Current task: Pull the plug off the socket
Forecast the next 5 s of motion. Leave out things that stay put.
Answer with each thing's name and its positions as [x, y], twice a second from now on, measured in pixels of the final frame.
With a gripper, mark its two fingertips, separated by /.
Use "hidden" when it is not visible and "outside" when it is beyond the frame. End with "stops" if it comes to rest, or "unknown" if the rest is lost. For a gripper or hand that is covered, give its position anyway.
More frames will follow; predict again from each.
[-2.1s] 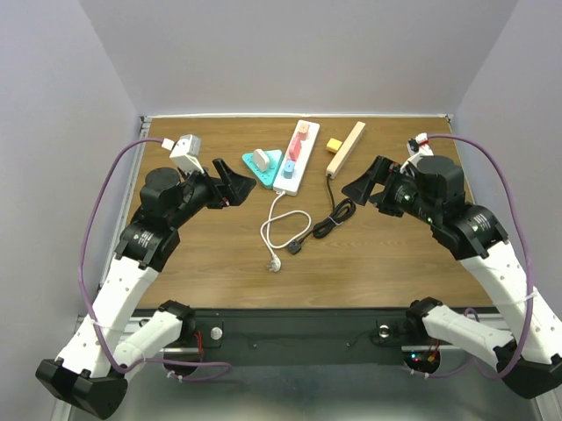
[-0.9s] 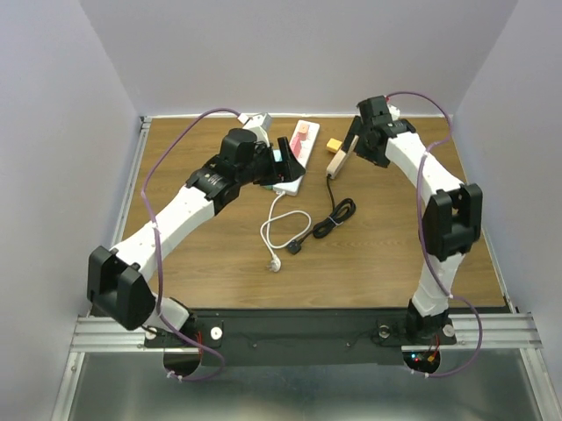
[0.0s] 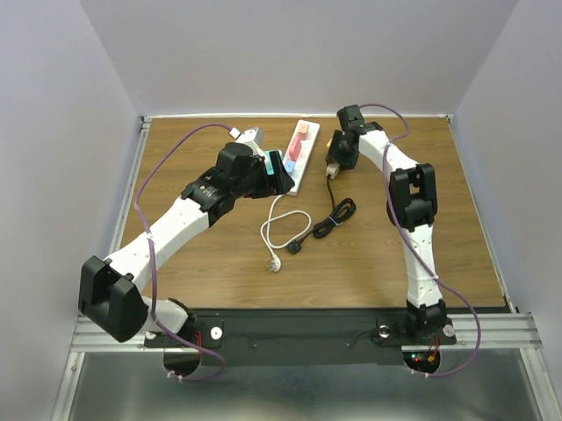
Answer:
beige power strip with black cord: [346, 150] [346, 176] [343, 190] [344, 192] [343, 191] [339, 186] [336, 182] [348, 166] [373, 175] [403, 153] [415, 148]
yellow plug: [334, 146] [335, 173] [334, 188] [335, 189] hidden hidden [329, 181] [275, 144] [241, 147] [202, 178] [185, 199]
robot's left gripper: [269, 185]/[294, 183] [273, 184]/[298, 182] [300, 195]/[325, 195] [322, 184]/[347, 182] [316, 187]/[342, 182] [327, 187]/[343, 183] [324, 179]/[333, 176] [270, 145]/[279, 141] [235, 146]/[244, 142] [184, 181]/[193, 176] [182, 201]/[191, 196]
robot's right gripper: [332, 164]/[342, 168] [337, 195]/[345, 198] [338, 213]/[345, 215] [336, 216]/[343, 218] [336, 215]/[343, 217] [334, 212]/[341, 214] [332, 206]/[339, 209] [340, 182]/[347, 187] [366, 186]/[374, 191] [413, 148]/[421, 152] [408, 165]/[416, 168]

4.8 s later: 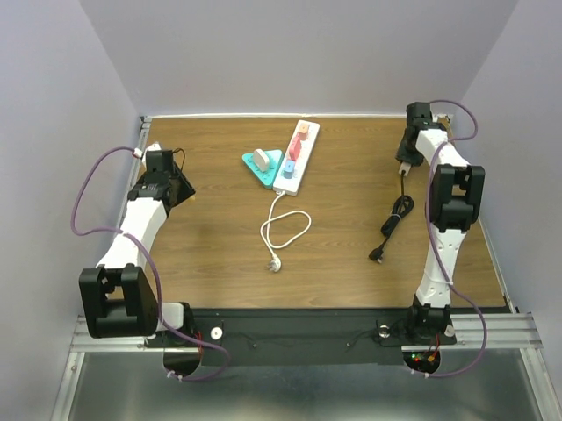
yellow plug: [187, 194] [184, 204] [180, 214] [178, 221] stops
robot's left gripper: [181, 195]/[189, 190] [185, 212]/[193, 207] [180, 214]/[196, 205] [170, 203]/[194, 189] [175, 199]/[197, 186] [185, 189]/[207, 176] [188, 188]/[209, 176] [186, 189]/[207, 177] [184, 192]/[206, 180] [185, 196]/[207, 184] [187, 200]/[208, 188]
robot's right gripper: [407, 162]/[415, 164] [404, 165]/[426, 172] [391, 178]/[417, 188] [373, 219]/[392, 229] [426, 222]/[436, 231] [388, 178]/[404, 189] [316, 159]/[332, 166] [277, 156]/[296, 159] [284, 164]/[303, 165] [288, 173]/[299, 174] [294, 168]/[302, 168]

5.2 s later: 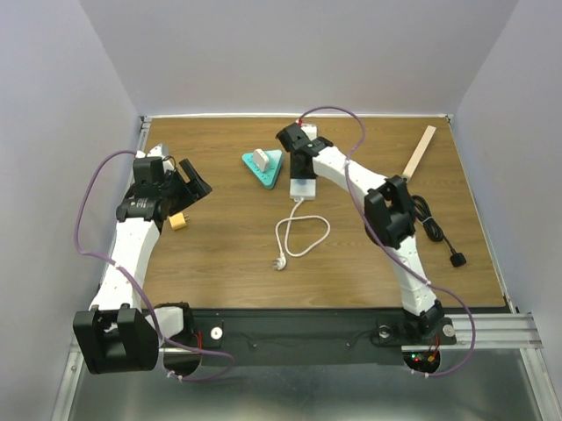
white power strip with white cord: [303, 162] [314, 206] [306, 208] stops
pink plug: hidden hidden [302, 199] [302, 199] [302, 199] [302, 199] [303, 198] [288, 177] [204, 171] [188, 193] [189, 205]
robot's left gripper: [189, 200]/[210, 188] [205, 200]/[226, 189] [247, 182]/[268, 174] [281, 180]/[304, 174] [286, 193]/[307, 190] [298, 201]/[315, 199] [303, 201]/[308, 201] [300, 173]/[305, 173] [201, 169]/[206, 168] [188, 192]/[192, 190] [180, 203]/[199, 192]
robot's right gripper: [302, 176]/[310, 176] [311, 225]/[320, 225] [304, 207]/[330, 210] [323, 211]/[323, 211] [312, 218]/[312, 218] [308, 219]/[308, 219] [309, 218]/[309, 218] [308, 218]/[308, 218] [316, 213]/[316, 213] [329, 196]/[329, 196] [326, 205]/[326, 205]

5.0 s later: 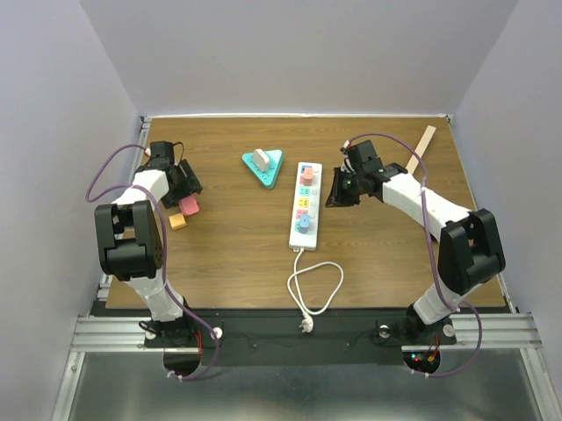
pink plug: [189, 205] [221, 205] [223, 205] [223, 205] [213, 212] [201, 221] [189, 230] stops
blue plug: [304, 223] [304, 223] [304, 223] [304, 223] [304, 223] [304, 223] [304, 223] [304, 223] [303, 223] [301, 224] [251, 207]
robot's left gripper: [180, 203]/[199, 192] [244, 186]/[271, 181] [261, 197]/[272, 195] [250, 195]/[250, 195] [226, 200]/[226, 200] [202, 221]/[202, 221] [263, 188]/[277, 186] [294, 219]/[311, 220] [298, 225]/[312, 227] [298, 224]/[307, 226] [286, 181]/[296, 181]
robot's right gripper: [326, 205]/[326, 205] [305, 206]/[305, 206] [302, 205]/[302, 205] [302, 207]/[302, 207] stops

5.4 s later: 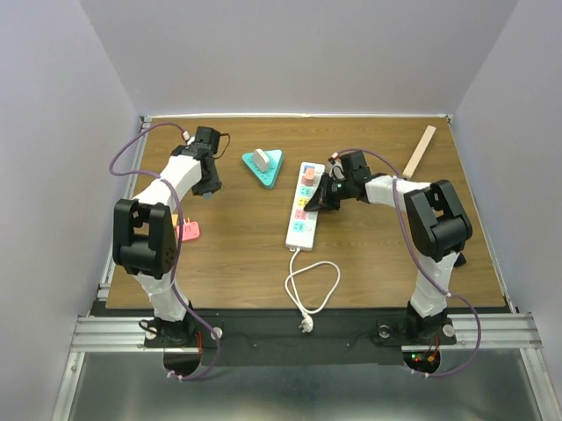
blue plug: [207, 192] [193, 203] stops
robot's left gripper: [203, 194]/[212, 191] [187, 205]/[197, 202] [177, 209]/[202, 201] [238, 177]/[265, 173] [282, 162]/[308, 162] [292, 174]/[317, 178] [302, 176]/[316, 179] [307, 180]/[316, 181] [301, 180]/[310, 181] [300, 172]/[309, 173] [261, 137]/[271, 136]
robot's right gripper: [307, 210]/[307, 210] [317, 211]/[317, 211] [318, 210]/[318, 210] [328, 190]/[328, 190] [314, 196]/[314, 196] [310, 207]/[310, 207] [308, 208]/[308, 208] stops

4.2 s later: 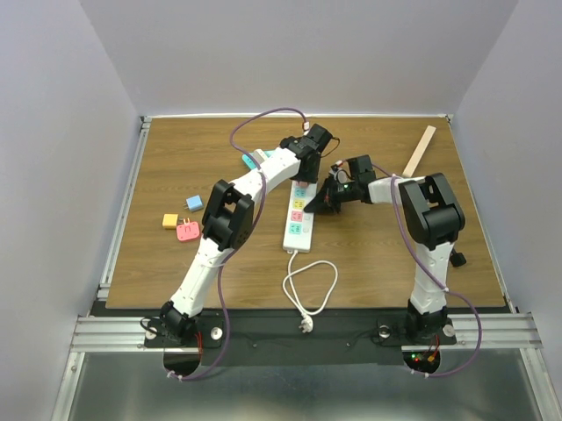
white power strip with white cord: [300, 208] [300, 208] [300, 208] [300, 208] [301, 208] [310, 206] [367, 191] [396, 194] stops
salmon orange plug: [303, 179] hidden hidden [195, 182] hidden hidden hidden hidden hidden [178, 168] [178, 168]
robot's left gripper: [301, 181]/[309, 182] [301, 150]/[310, 150] [214, 152]/[224, 149] [187, 185]/[196, 182] [177, 189]/[197, 182] [172, 184]/[193, 175] [173, 183]/[195, 173] [174, 184]/[196, 174] [176, 181]/[199, 170] [177, 191]/[201, 178] [176, 197]/[201, 183]
robot's right gripper: [306, 211]/[306, 211] [305, 209]/[305, 209] [308, 207]/[308, 207] [301, 205]/[301, 205] [280, 221]/[280, 221] [288, 228]/[288, 228] [356, 200]/[356, 200] [385, 189]/[385, 189] [376, 215]/[376, 215] [360, 250]/[383, 259] [366, 254]/[383, 264]

